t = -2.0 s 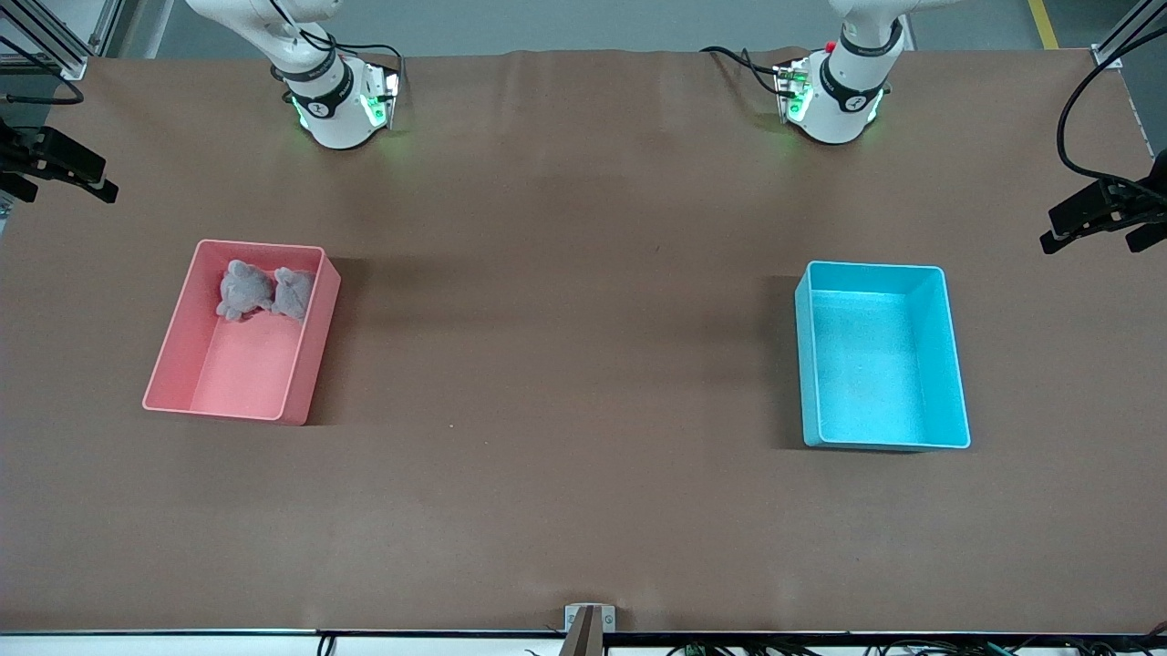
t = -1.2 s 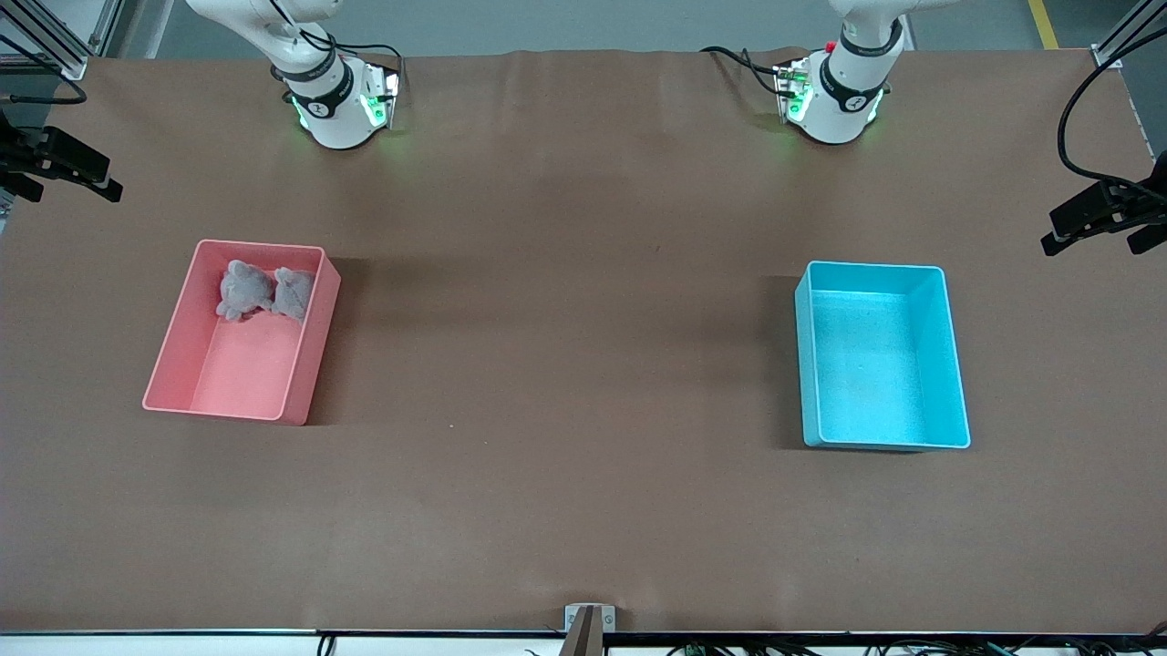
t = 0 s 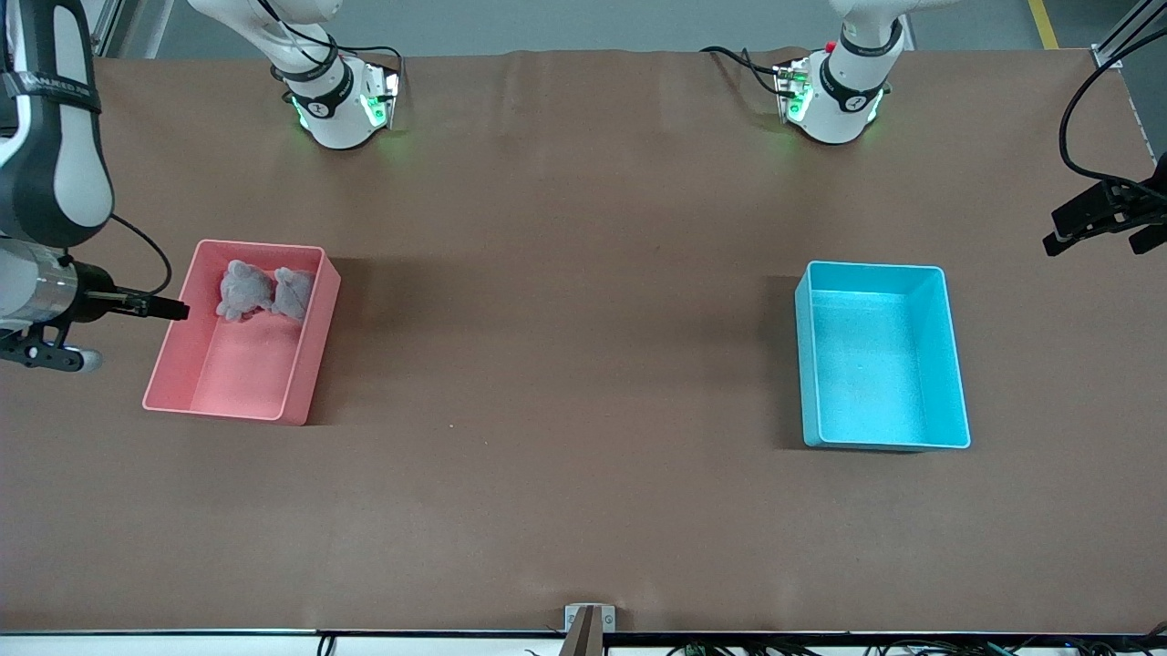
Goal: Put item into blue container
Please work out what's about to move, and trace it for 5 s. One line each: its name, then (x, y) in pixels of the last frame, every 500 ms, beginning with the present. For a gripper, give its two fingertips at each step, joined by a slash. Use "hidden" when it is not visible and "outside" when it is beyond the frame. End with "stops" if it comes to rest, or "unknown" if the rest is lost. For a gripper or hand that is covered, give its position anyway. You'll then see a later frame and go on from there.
grey plush toy: (244, 292) (244, 292) (244, 292) (244, 292) (244, 292) (244, 292) (244, 292) (244, 292) (244, 292) (246, 292) (276, 295)
robot's right gripper: (130, 301)/(185, 312) (188, 272)/(240, 294) (214, 269)/(261, 294) (221, 279)/(265, 304) (229, 278)/(272, 302) (229, 275)/(272, 299) (233, 273)/(270, 293) (237, 277)/(256, 288) (244, 282)/(248, 285) (240, 286)/(244, 288) (218, 295)/(222, 297)

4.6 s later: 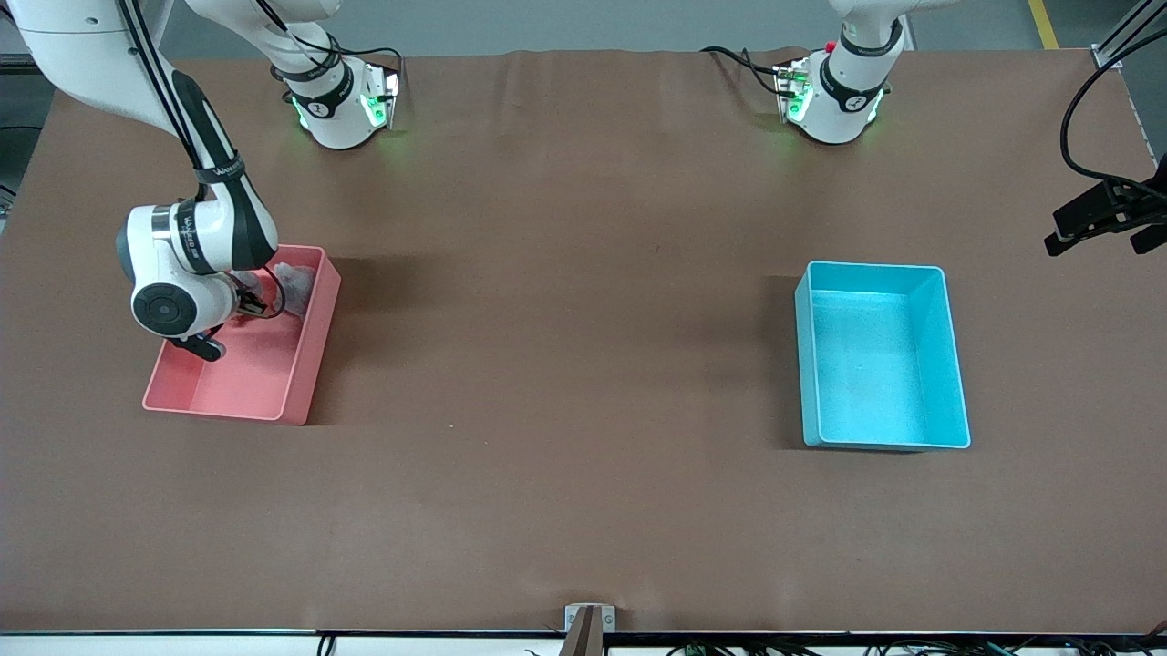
grey plush toy: (246, 292) (281, 296) (315, 301) (385, 314) (483, 335) (556, 356) (569, 363) stops
robot's left gripper: (1051, 250)/(1132, 247) (1052, 249)/(1132, 247) (1055, 250)/(1135, 247) (1054, 250)/(1135, 247) (1054, 251)/(1134, 248) (1018, 269)/(1092, 268) (937, 297)/(1003, 295) (849, 322)/(911, 315) (729, 341)/(786, 328) (612, 369)/(661, 351) (565, 372)/(608, 353)
robot's right gripper: (238, 286)/(241, 289) (217, 295)/(221, 298) (282, 290)/(286, 293) (396, 308)/(400, 311) (500, 324)/(503, 327) (574, 345)/(577, 348) (578, 344)/(588, 357) (543, 356)/(571, 395) (363, 344)/(400, 386) (232, 318)/(268, 353) (247, 288)/(280, 317)

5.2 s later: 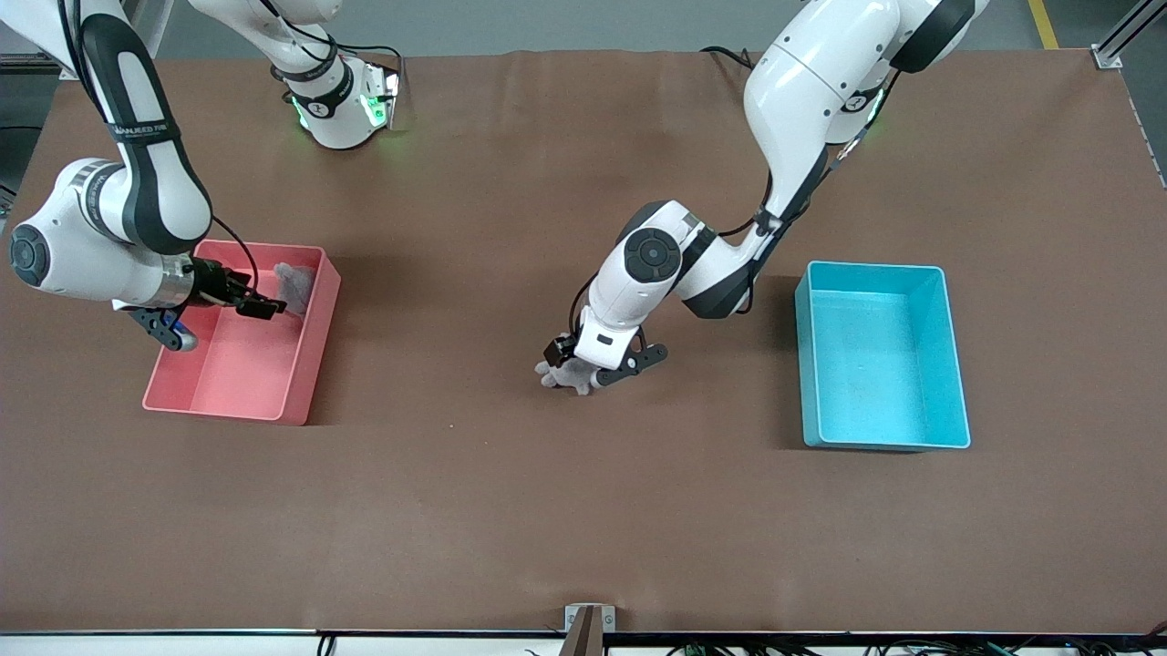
grey plush toy: (569, 363) (569, 366) (569, 366) (562, 370) (628, 372) (702, 371) (814, 353) (891, 342) (881, 347) stops
grey plush toy: (294, 288) (294, 288) (294, 288) (294, 288) (294, 288) (294, 290) (298, 305) (339, 321) (473, 341) (572, 356) (574, 360)
robot's left gripper: (557, 363)/(600, 345) (560, 362)/(602, 344) (557, 370)/(597, 352) (561, 375)/(580, 366) (585, 384)/(594, 379) (721, 372)/(731, 367) (867, 350)/(878, 346) (904, 347)/(915, 344) (883, 353)/(894, 351) (880, 355)/(897, 352) (880, 357)/(925, 349)
robot's right gripper: (249, 281)/(282, 306) (261, 269)/(293, 289) (276, 271)/(308, 290) (281, 271)/(311, 289) (293, 277)/(307, 286) (293, 284)/(299, 287) (234, 296)/(241, 300) (338, 305)/(345, 311) (501, 319)/(506, 326) (581, 344)/(585, 351) (575, 346)/(579, 353)

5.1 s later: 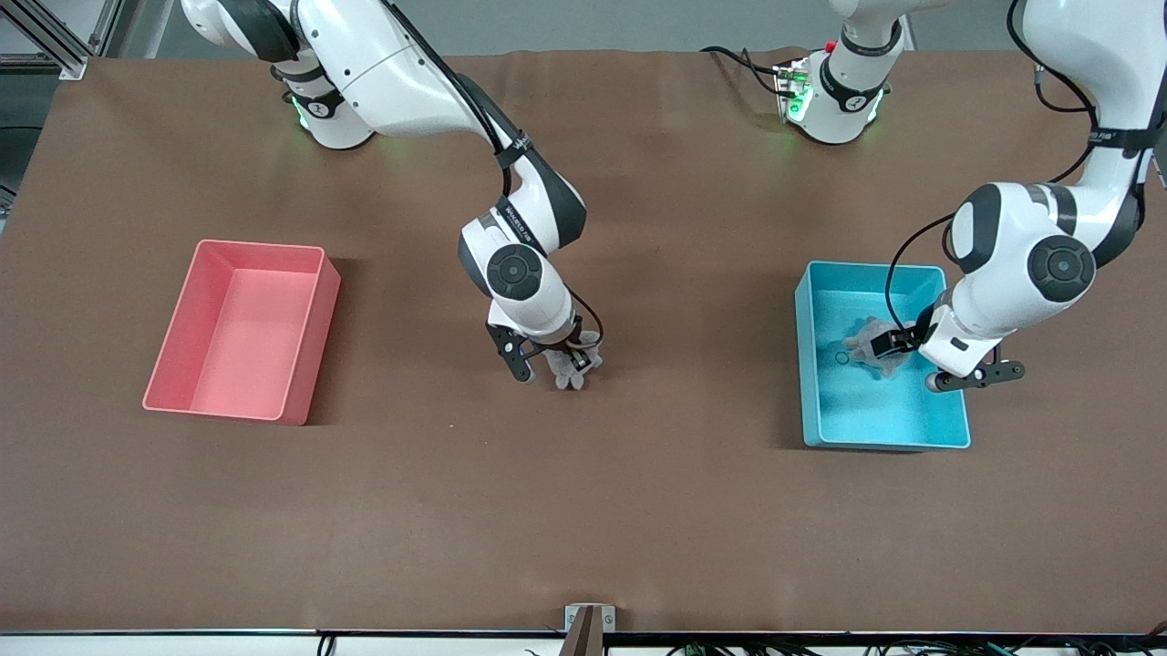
grey plush toy: (573, 361) (563, 366) (560, 366) (559, 367) (559, 367) (558, 368) (559, 370) (562, 373) (573, 382) (585, 392) (721, 378)
robot's left gripper: (881, 354)/(928, 345) (862, 333)/(918, 324) (765, 333)/(817, 316) (642, 359)/(689, 337) (572, 366)/(615, 348) (549, 372)/(590, 355) (538, 364)/(578, 348) (546, 369)/(586, 354) (551, 370)/(572, 362) (577, 386)/(589, 380) (704, 381)/(715, 375)
robot's right gripper: (573, 346)/(578, 354) (541, 345)/(563, 381) (417, 359)/(457, 395) (236, 369)/(289, 381) (106, 352)/(169, 358) (93, 342)/(158, 347) (98, 343)/(163, 347) (110, 326)/(175, 328) (114, 308)/(179, 309) (96, 282)/(163, 283) (86, 249)/(155, 250)

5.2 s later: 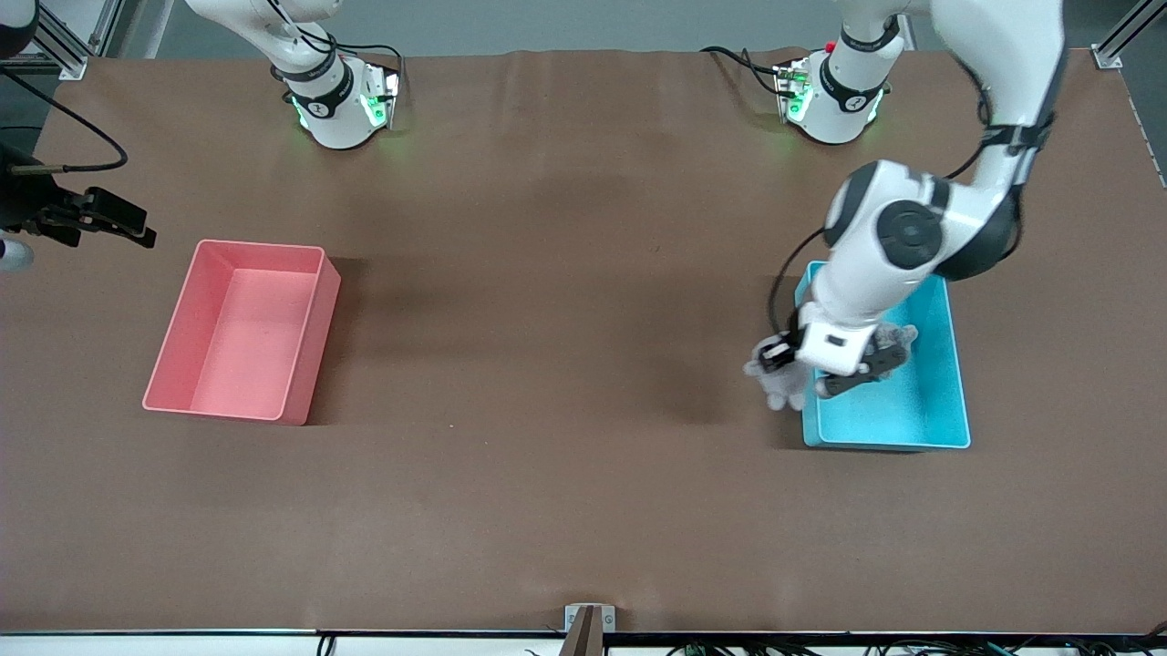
grey plush toy: (779, 372) (812, 351) (846, 330) (855, 328) (847, 349) (843, 364) stops
robot's left gripper: (778, 367)/(790, 361) (872, 341)/(885, 336) (862, 315)/(874, 312) (844, 316)/(856, 313) (841, 331)/(868, 324) (878, 325)/(932, 312) (955, 271)/(1020, 261) (1001, 242)/(1074, 232) (1005, 246)/(1080, 238) (1004, 254)/(1077, 245) (986, 258)/(1059, 251)
robot's right gripper: (81, 239)/(151, 240) (79, 230)/(149, 231) (81, 216)/(151, 216) (78, 215)/(149, 215) (56, 183)/(130, 183) (46, 178)/(122, 178) (52, 188)/(128, 187) stops

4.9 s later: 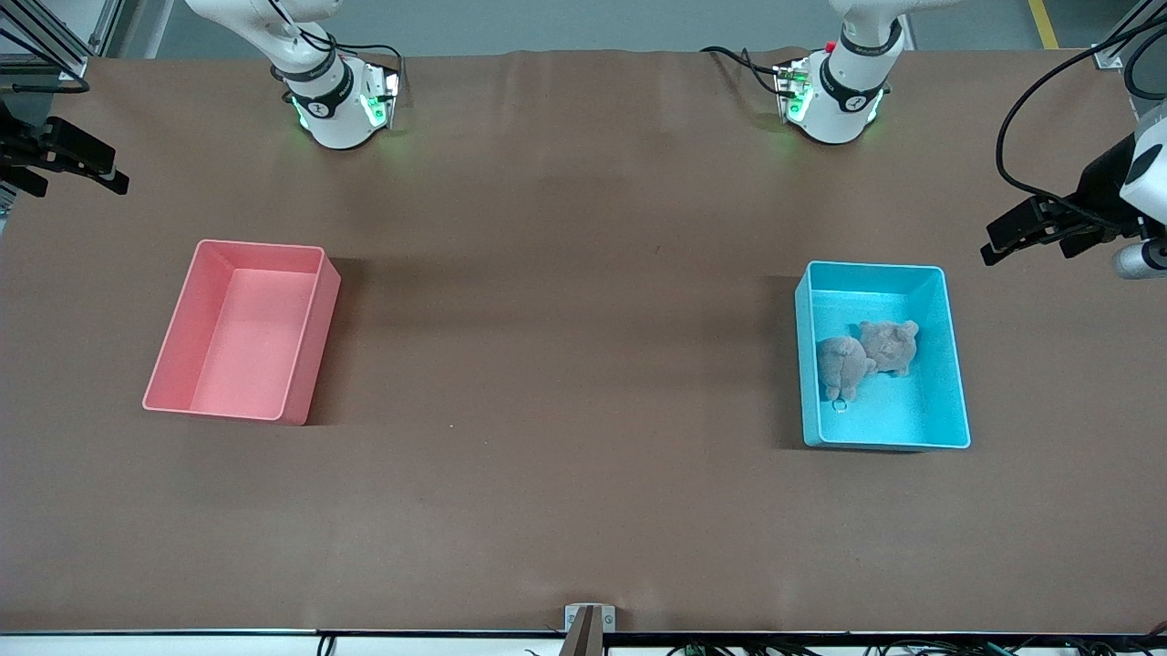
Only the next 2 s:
robot's left gripper: (988, 259)/(1061, 251) (983, 253)/(1058, 247) (998, 244)/(1074, 238) stops

